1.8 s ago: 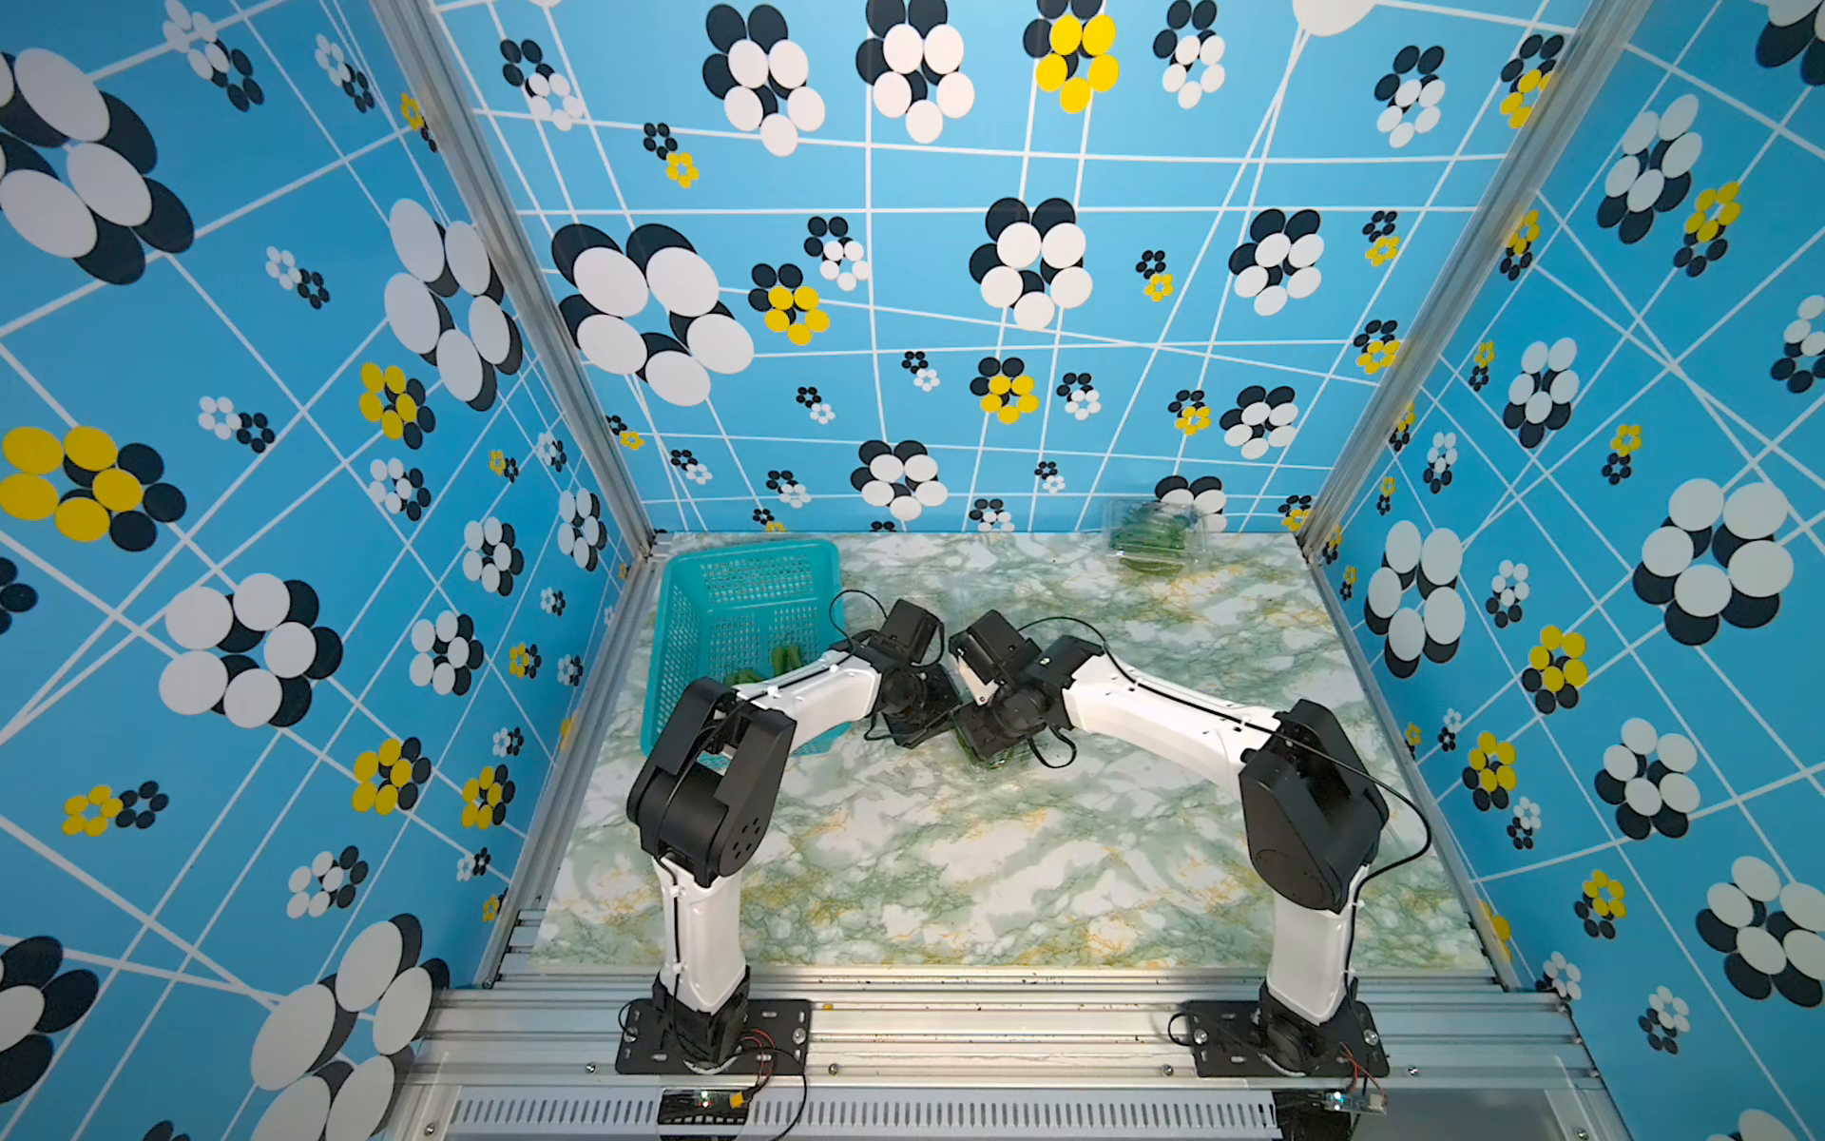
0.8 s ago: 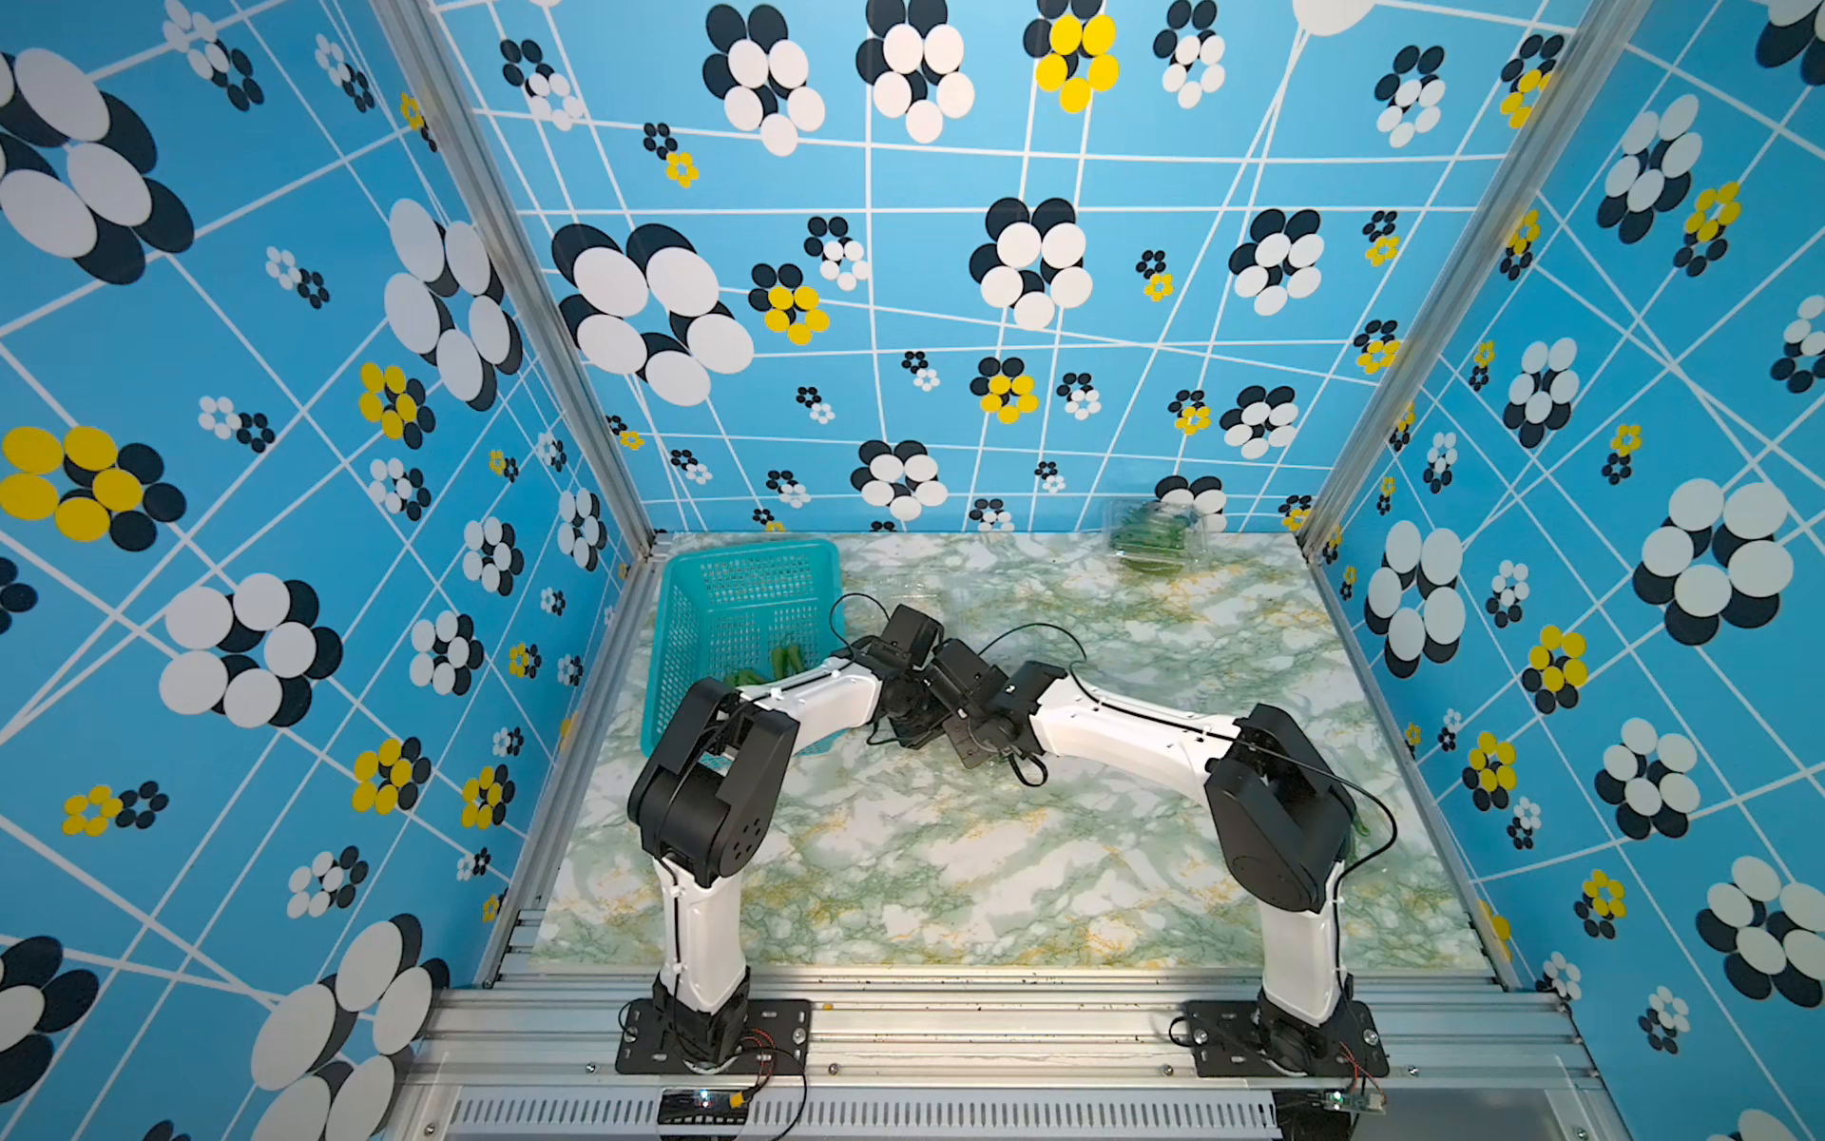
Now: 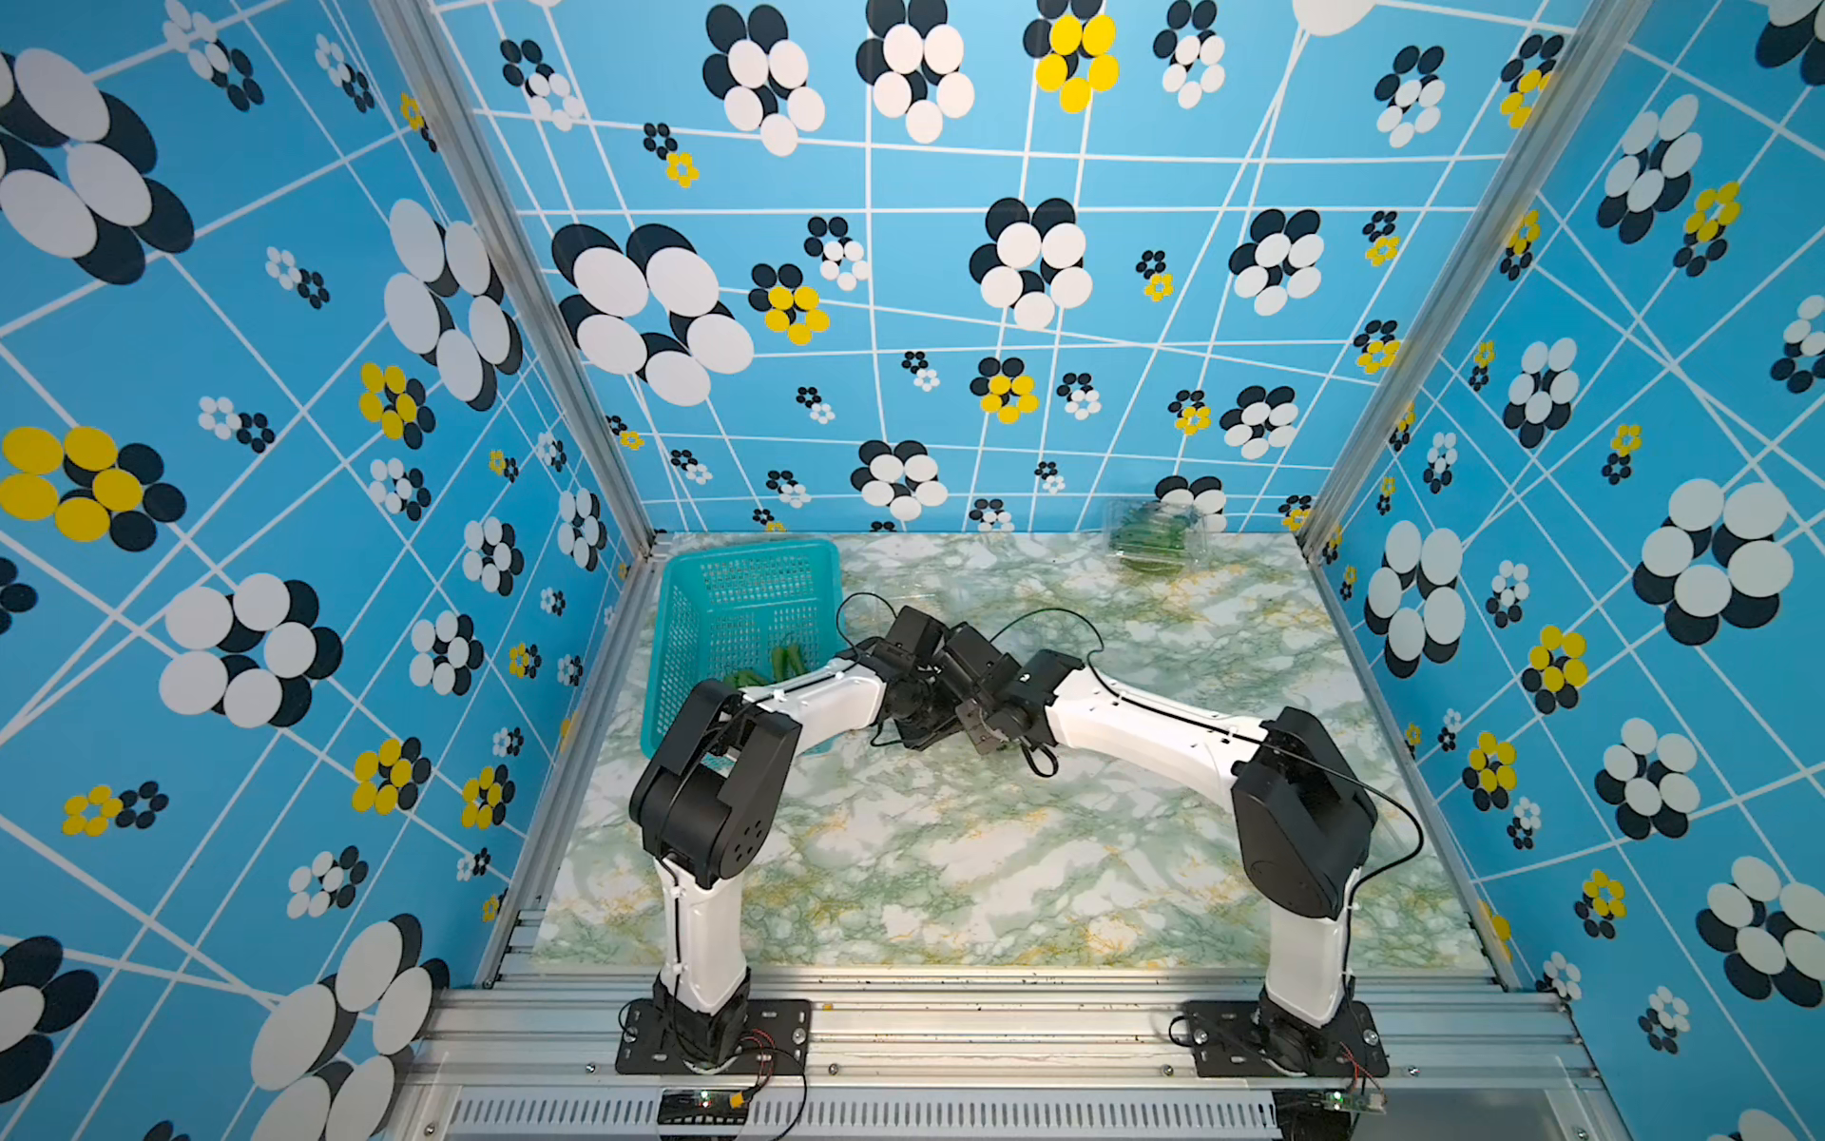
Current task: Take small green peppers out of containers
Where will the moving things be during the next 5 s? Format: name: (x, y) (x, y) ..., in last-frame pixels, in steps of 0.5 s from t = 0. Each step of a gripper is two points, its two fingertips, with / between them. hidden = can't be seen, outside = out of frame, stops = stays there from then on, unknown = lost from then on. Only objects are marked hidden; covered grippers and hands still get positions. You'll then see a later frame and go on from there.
small green pepper: hidden (978, 722) (973, 728) (969, 734) (967, 736) (967, 738) (966, 739) (965, 739) (962, 729) (930, 671) (861, 644)
small green pepper: hidden (990, 725) (986, 731) (983, 737) (981, 739) (981, 741) (980, 742) (979, 742) (980, 736) (957, 684) (893, 657)
robot's left gripper: (964, 726)/(965, 725) (953, 726)/(953, 726) (941, 741)/(949, 737) (935, 717)/(953, 706) (913, 708)/(932, 697) (887, 704)/(908, 691) (876, 703)/(896, 690) (868, 710)/(888, 696) (870, 708)/(889, 695) (861, 703)/(880, 689) (780, 686)/(797, 668)
robot's right gripper: (998, 708)/(1000, 708) (1032, 656)/(1037, 654) (1046, 625)/(1083, 618) (1033, 623)/(1064, 617) (972, 690)/(992, 683) (971, 711)/(992, 704) (972, 723)/(992, 716) (970, 725)/(980, 722) (974, 722)/(983, 719) (970, 697)/(979, 693) (871, 627)/(880, 623)

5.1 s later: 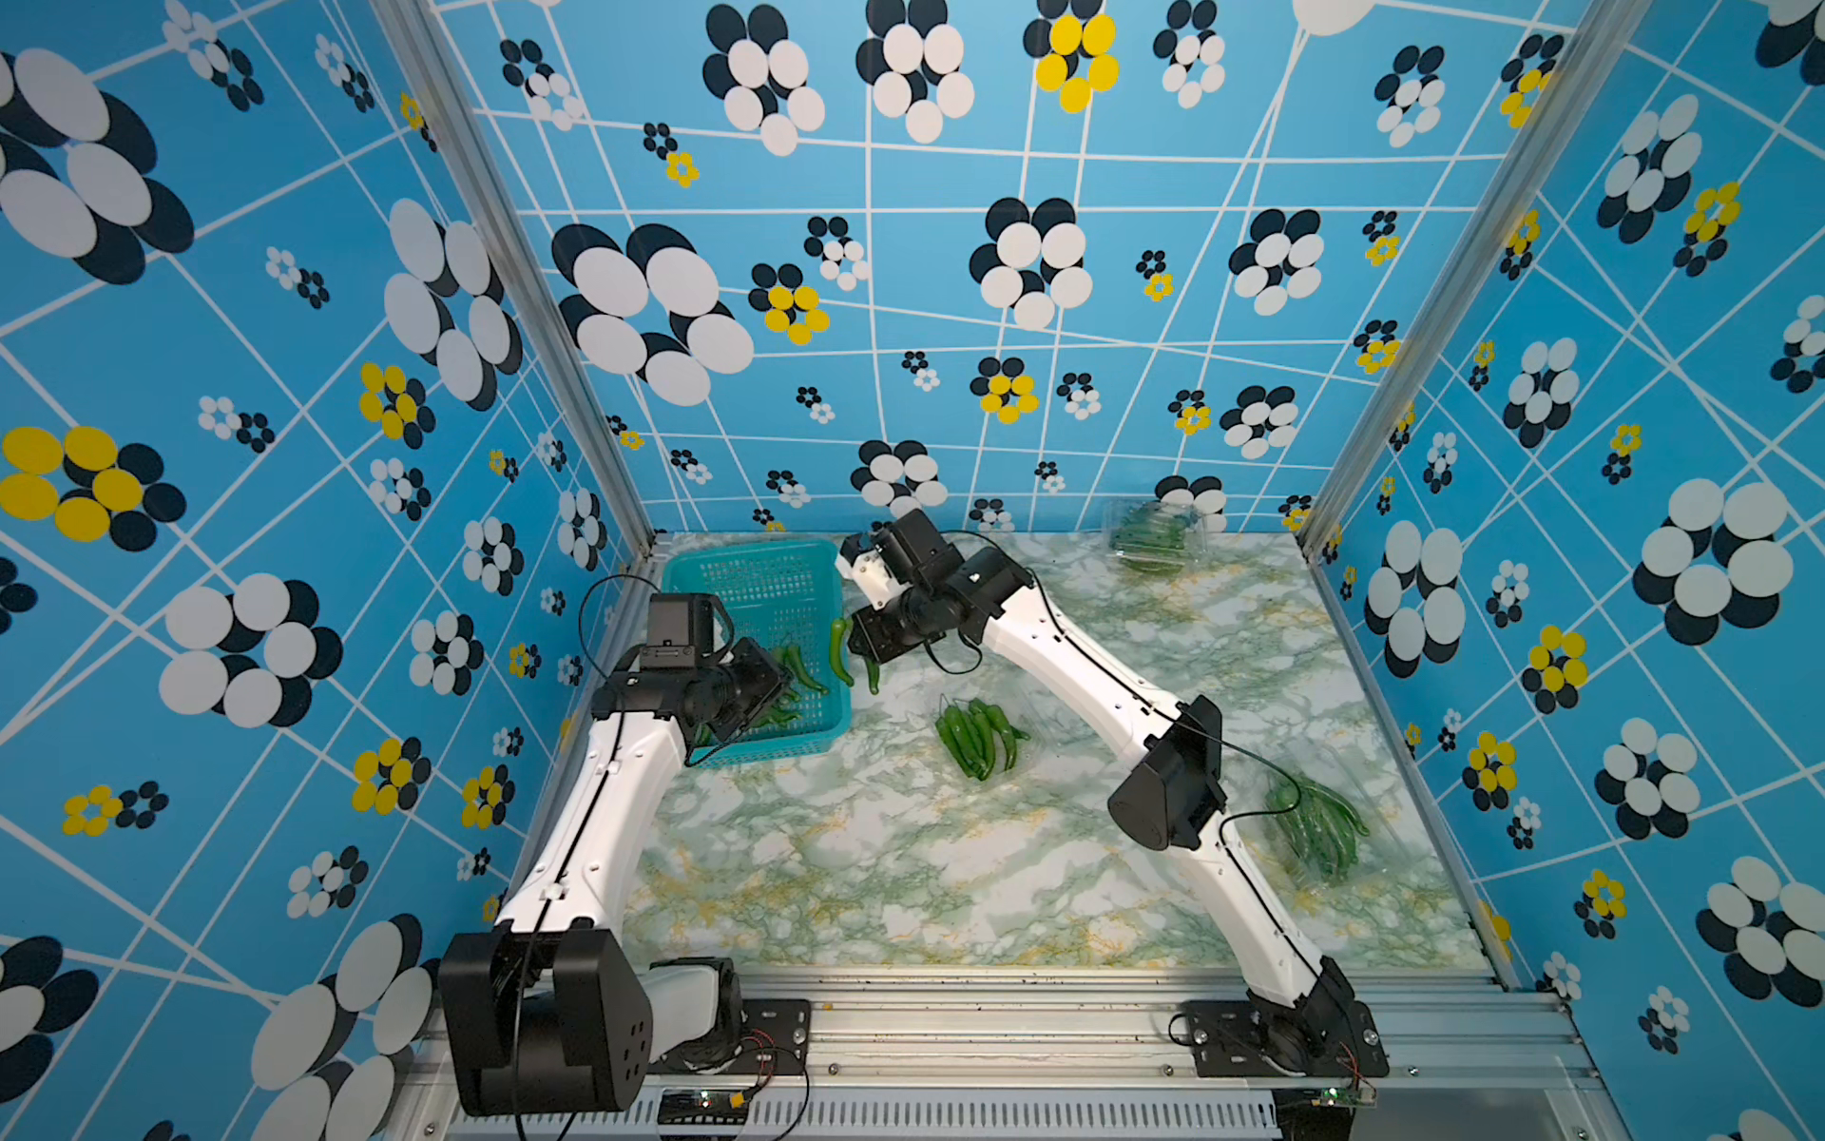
small green pepper: (838, 650) (801, 667) (790, 690) (792, 688) hidden hidden hidden hidden hidden hidden (793, 696)
small green pepper: (870, 662) (827, 679) (810, 702) (812, 697) hidden hidden hidden hidden hidden hidden (813, 702)
small green pepper: (955, 742) (955, 742) (955, 742) (955, 742) (955, 742) (955, 742) (955, 743) (953, 746) (942, 732) (925, 694) (853, 670)
robot's left gripper: (774, 693)/(791, 674) (769, 708)/(785, 689) (772, 717)/(788, 699) (782, 723)/(800, 703) (864, 724)/(885, 709) (918, 727)/(940, 715) (918, 727)/(940, 715) (911, 720)/(933, 707) (908, 714)/(929, 701) (890, 702)/(911, 689) (782, 683)/(801, 663)
robot's right gripper: (853, 644)/(862, 640) (812, 665)/(820, 662) (799, 685)/(817, 677) (815, 675)/(837, 664) (926, 649)/(948, 640) (958, 694)/(977, 686) (951, 714)/(971, 705) (944, 725)/(964, 718) (948, 722)/(957, 718) (948, 679)/(957, 675) (848, 632)/(857, 627)

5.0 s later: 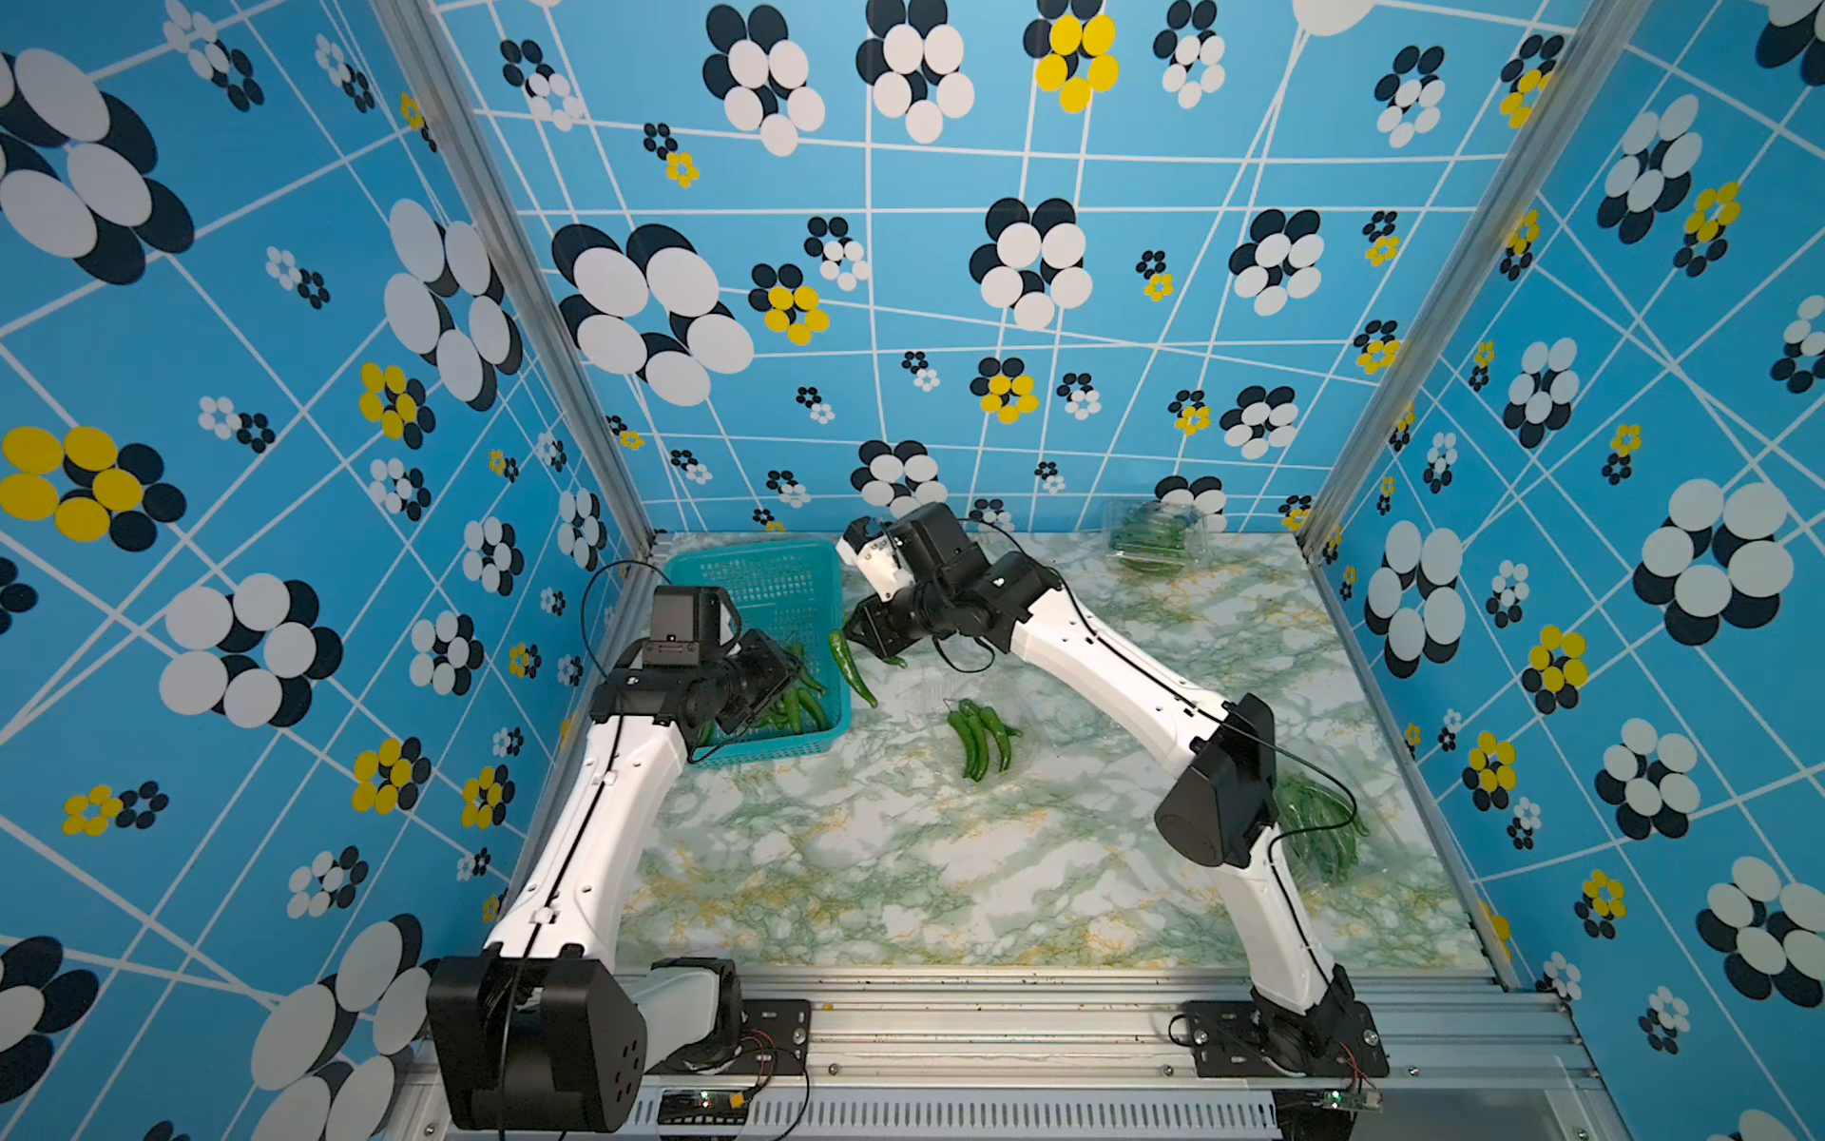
small green pepper: (853, 670) (812, 687) (799, 700) hidden hidden hidden hidden hidden hidden hidden hidden
small green pepper: (981, 742) (981, 742) (981, 742) (981, 742) (981, 742) (981, 745) (981, 747) (979, 747) (976, 743) (974, 737) (944, 707)
robot's left gripper: (782, 683)/(801, 663) (756, 719)/(773, 698) (763, 722)/(780, 701) (774, 733)/(792, 713) (894, 730)/(918, 718) (978, 721)/(1002, 713) (971, 730)/(996, 723) (970, 739)/(993, 732) (974, 739)/(992, 734) (978, 735)/(985, 733) (941, 693)/(949, 690)
robot's right gripper: (848, 632)/(857, 627) (800, 676)/(808, 672) (783, 673)/(800, 666) (803, 647)/(828, 635) (954, 616)/(981, 608) (1046, 663)/(1073, 660) (1047, 661)/(1074, 659) (1047, 661)/(1073, 660) (1047, 661)/(1073, 659) (1047, 660)/(1073, 658) (1028, 623)/(1053, 622)

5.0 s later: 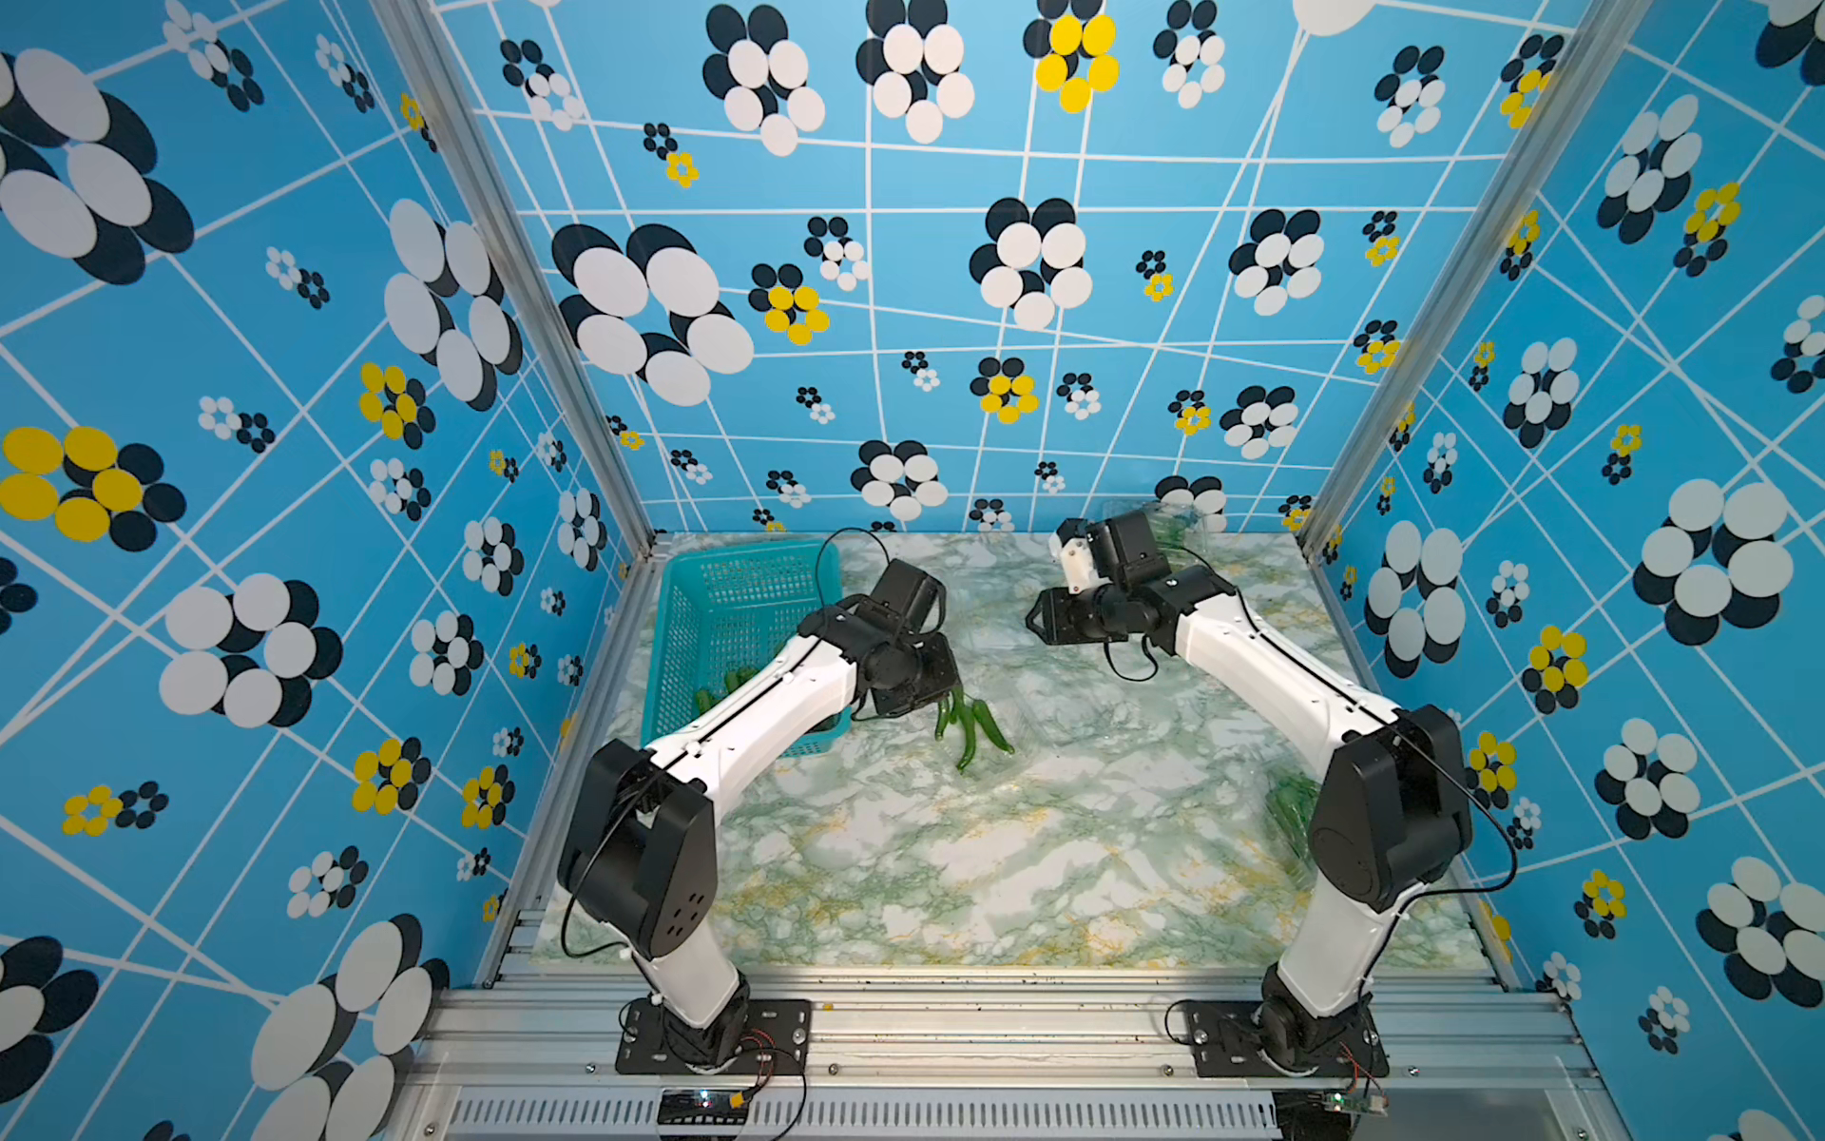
small green pepper: (944, 707) (781, 690) (758, 705) (764, 707) (764, 707) hidden hidden hidden hidden hidden hidden
small green pepper: (967, 736) (967, 736) (967, 736) (967, 736) (967, 736) (967, 739) (967, 741) (967, 743) (967, 745) (964, 725) (914, 690)
small green pepper: (990, 725) (990, 725) (990, 725) (990, 725) (990, 725) (990, 727) (989, 728) (988, 729) (987, 730) (987, 714) (939, 681)
robot's left gripper: (941, 693)/(949, 690) (802, 653)/(808, 648) (769, 686)/(778, 678) (761, 699)/(786, 680) (890, 675)/(924, 664) (952, 724)/(985, 718) (957, 736)/(987, 731) (964, 735)/(983, 732) (968, 737)/(976, 736) (964, 728)/(971, 726) (939, 654)/(946, 651)
robot's right gripper: (1028, 623)/(1053, 622) (933, 605)/(957, 600) (897, 637)/(922, 631) (911, 642)/(936, 635) (1025, 637)/(1052, 635) (1074, 673)/(1102, 675) (1078, 675)/(1106, 676) (1079, 675)/(1107, 677) (1079, 675)/(1107, 677) (1077, 666)/(1106, 668) (1055, 627)/(1083, 629)

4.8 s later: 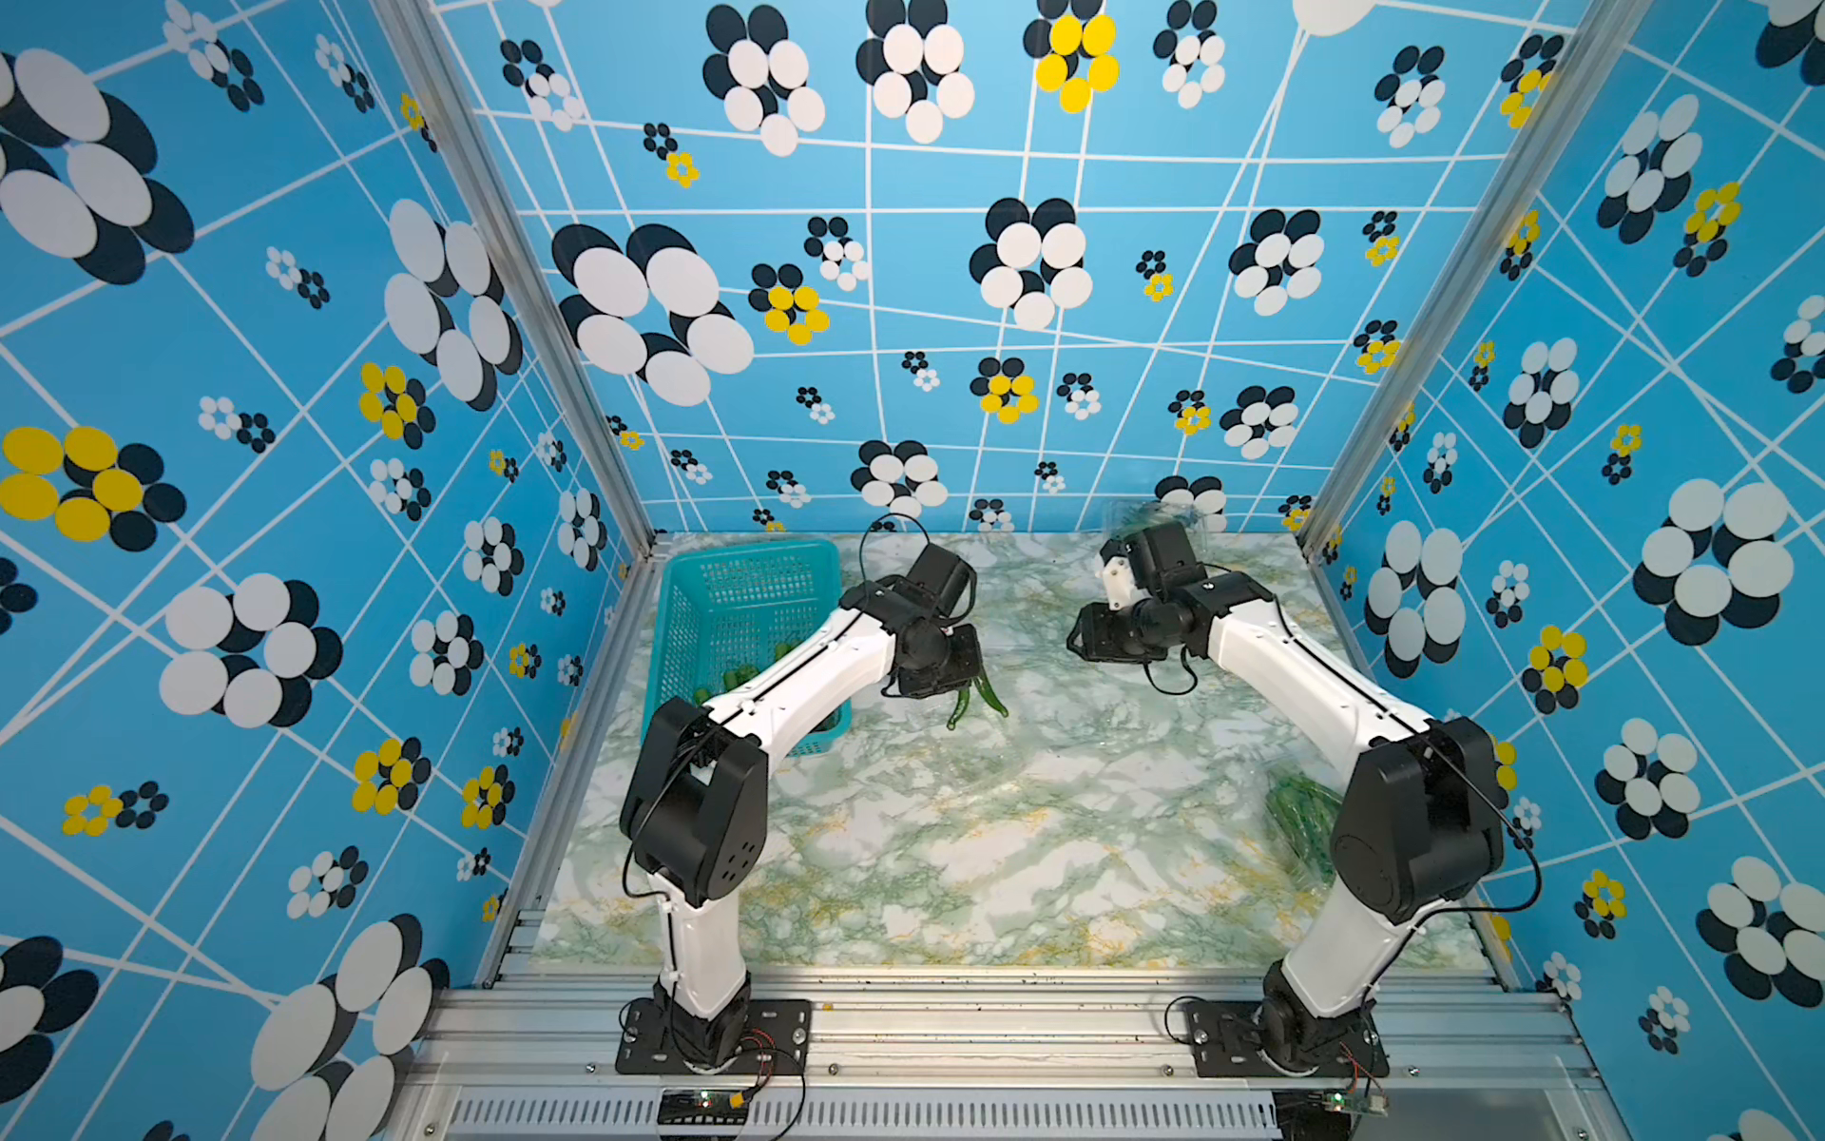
small green pepper: (961, 696) (843, 682) (787, 690) stops
small green pepper: (987, 690) (868, 666) (813, 673) (807, 686) stops
robot's left gripper: (961, 682)/(968, 680) (849, 638)/(857, 634) (786, 668)/(792, 664) (780, 682)/(801, 668) (821, 652)/(848, 638) (935, 701)/(965, 693) (1030, 694)/(1061, 691) (1134, 720)/(1168, 720) (1158, 754)/(1192, 757) (1154, 738)/(1187, 739) (1151, 733)/(1183, 733)
robot's right gripper: (1069, 644)/(1097, 646) (991, 621)/(1017, 618) (948, 657)/(975, 652) (970, 715)/(997, 711) (982, 727)/(1009, 722) (1042, 715)/(1072, 711) (1156, 709)/(1192, 716) (1310, 785)/(1349, 815) (1337, 820)/(1375, 870) (1327, 856)/(1355, 915) (1306, 806)/(1333, 860)

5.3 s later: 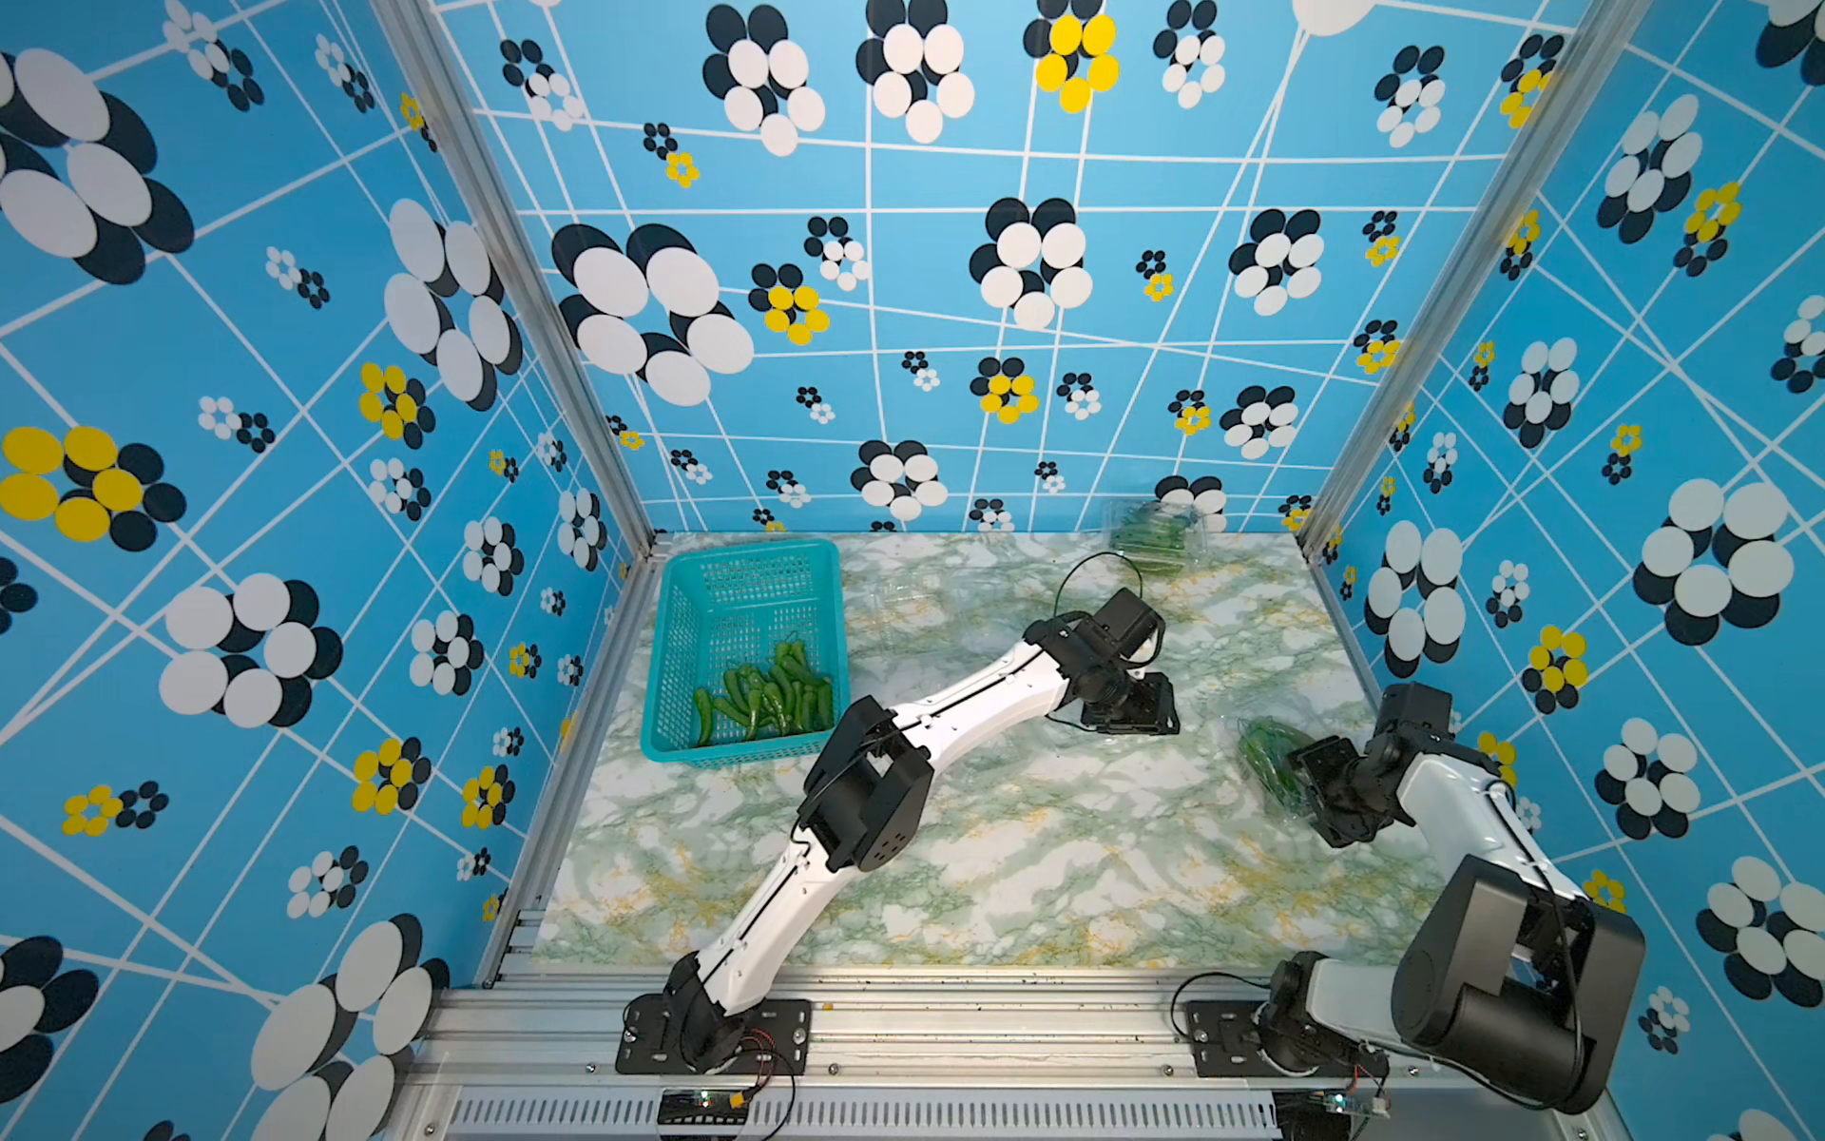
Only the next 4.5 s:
clear clamshell container of green peppers: (1286, 767) (1223, 725) (1192, 707) (1176, 713) (1169, 725) stops
robot's left gripper: (1147, 728)/(1179, 729) (1122, 727)/(1153, 725) (1069, 704)/(1099, 699) (1063, 702)/(1093, 697) (1052, 698)/(1083, 693) (1073, 675)/(1103, 669) (1085, 736)/(1113, 734) (1094, 720)/(1118, 717) stops
robot's right gripper: (1286, 772)/(1312, 822) (1212, 736)/(1241, 779) (1179, 726)/(1210, 767) (1187, 740)/(1226, 776) (1209, 761)/(1256, 795) (1220, 729)/(1266, 761) (1213, 661)/(1259, 678) (1198, 665)/(1241, 679) (1191, 672)/(1232, 684) (1182, 683)/(1221, 695)

